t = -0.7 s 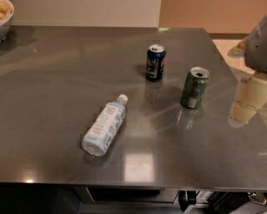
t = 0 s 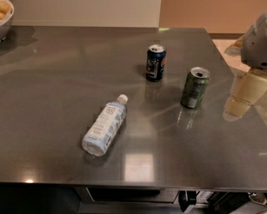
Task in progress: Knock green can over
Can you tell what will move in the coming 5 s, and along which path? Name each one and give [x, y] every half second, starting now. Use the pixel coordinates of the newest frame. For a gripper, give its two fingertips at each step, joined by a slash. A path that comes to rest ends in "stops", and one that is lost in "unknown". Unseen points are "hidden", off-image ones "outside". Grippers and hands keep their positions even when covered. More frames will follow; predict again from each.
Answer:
robot gripper: [229, 118]/[227, 51] [222, 112]/[221, 51] [216, 107]/[216, 51] [214, 103]/[215, 51] [210, 103]/[212, 55] [206, 104]/[207, 60] [201, 103]/[201, 64] [196, 99]/[197, 70] [194, 93]/[195, 73] [192, 92]/[193, 72] [195, 95]/[194, 75]

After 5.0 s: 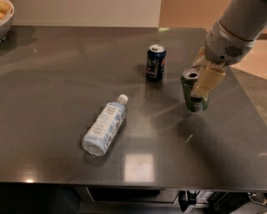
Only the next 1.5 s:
green can: [194, 89] [198, 94] [200, 100] [200, 106]
robot gripper: [195, 95]/[194, 75] [199, 101]/[195, 81] [200, 107]/[196, 87] [199, 112]/[196, 92]

